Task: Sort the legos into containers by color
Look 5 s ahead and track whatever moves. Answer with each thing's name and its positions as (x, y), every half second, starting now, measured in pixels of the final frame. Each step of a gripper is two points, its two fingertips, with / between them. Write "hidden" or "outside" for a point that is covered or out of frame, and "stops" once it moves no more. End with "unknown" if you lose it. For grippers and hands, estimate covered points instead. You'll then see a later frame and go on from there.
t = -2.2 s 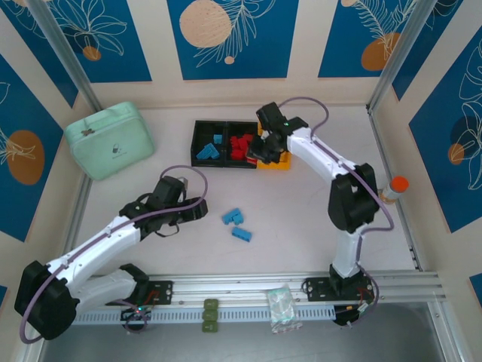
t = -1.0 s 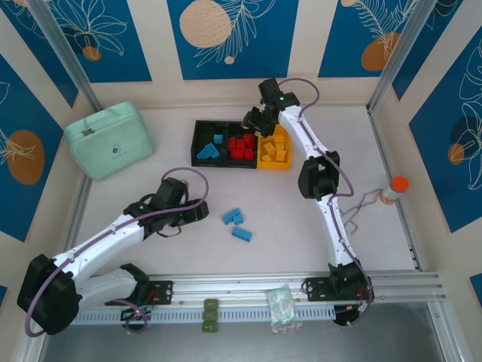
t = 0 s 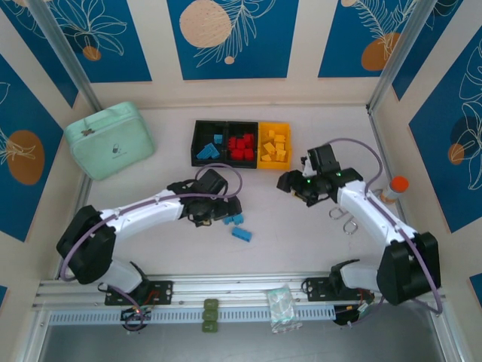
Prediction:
long blue lego brick: (231, 216) (231, 216) (231, 216) (224, 208) (217, 203) (214, 209) (215, 214) (212, 211) (204, 192) (203, 158) (207, 142)
small blue lego brick: (238, 219) (238, 219) (238, 219) (231, 211) (225, 205) (222, 211) (222, 217) stops
robot's left gripper: (211, 219)/(236, 212) (218, 221)/(243, 211) (222, 223)/(242, 215) (222, 220)/(237, 214) (210, 202)/(225, 195) (209, 214)/(223, 207) (207, 218)/(227, 210) (207, 216)/(222, 210) (199, 199)/(214, 193) (196, 151)/(210, 144) (201, 139)/(214, 133)
robot's right gripper: (281, 187)/(294, 193) (288, 209)/(301, 217) (288, 215)/(301, 222) (284, 218)/(297, 225) (270, 215)/(284, 220) (269, 215)/(283, 220) stops

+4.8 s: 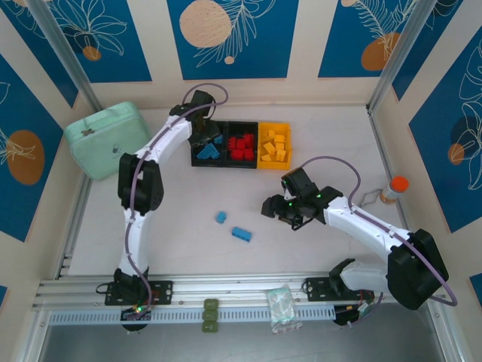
small blue lego brick: (221, 217) (221, 217) (221, 217) (221, 217) (221, 217) hidden hidden hidden (217, 141) stops
robot's left gripper: (199, 142)/(213, 136) (200, 140)/(217, 133) (199, 142)/(217, 134) (201, 179)/(218, 177) (211, 209)/(227, 214) (215, 216)/(222, 219) (214, 203)/(221, 205) (205, 152)/(212, 152) (205, 133)/(213, 134) (203, 139)/(214, 139) (203, 162)/(223, 164)
robot's right gripper: (266, 212)/(280, 217) (267, 213)/(282, 218) (266, 211)/(281, 215) (261, 203)/(274, 206) (259, 207)/(270, 208) (260, 210)/(272, 211) (261, 209)/(272, 210) (258, 206)/(269, 208) (257, 207)/(268, 209) (256, 207)/(268, 210) (267, 203)/(282, 206)

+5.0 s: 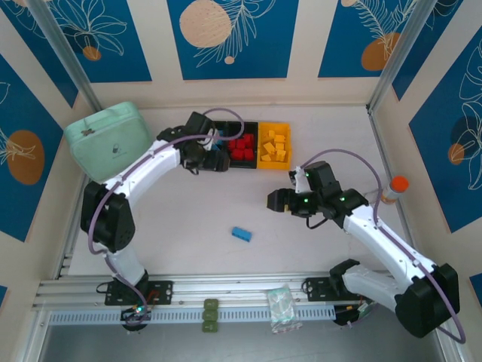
long blue lego brick: (242, 234) (242, 234) hidden hidden hidden hidden hidden hidden hidden (204, 138) (205, 137)
robot's left gripper: (203, 165)/(224, 167) (223, 213)/(246, 220) (226, 226)/(250, 234) (233, 230)/(251, 237) (240, 229)/(248, 232) (226, 192)/(234, 194) (209, 143)/(217, 143) (207, 131)/(214, 131) (204, 137)/(212, 138) (202, 137)/(215, 138) (198, 120)/(213, 121)
robot's right gripper: (268, 203)/(284, 206) (283, 221)/(300, 229) (289, 228)/(305, 238) (290, 228)/(305, 239) (289, 229)/(304, 240) (276, 221)/(291, 230) (265, 204)/(279, 211) stops

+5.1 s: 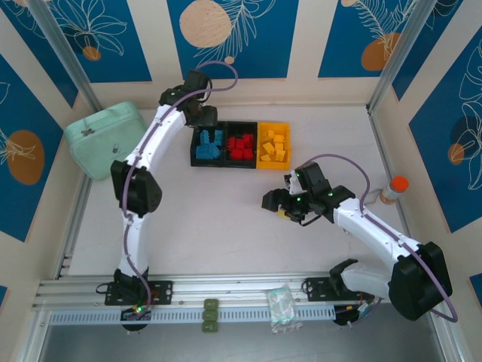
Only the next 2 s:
robot's left gripper: (196, 120)/(212, 121) (185, 153)/(210, 153) (156, 171)/(184, 171) (128, 182)/(157, 179) (138, 175)/(165, 175)
robot's right gripper: (263, 206)/(278, 212) (262, 193)/(283, 199) (273, 168)/(300, 171) (318, 167)/(346, 172) (310, 173)/(336, 174)

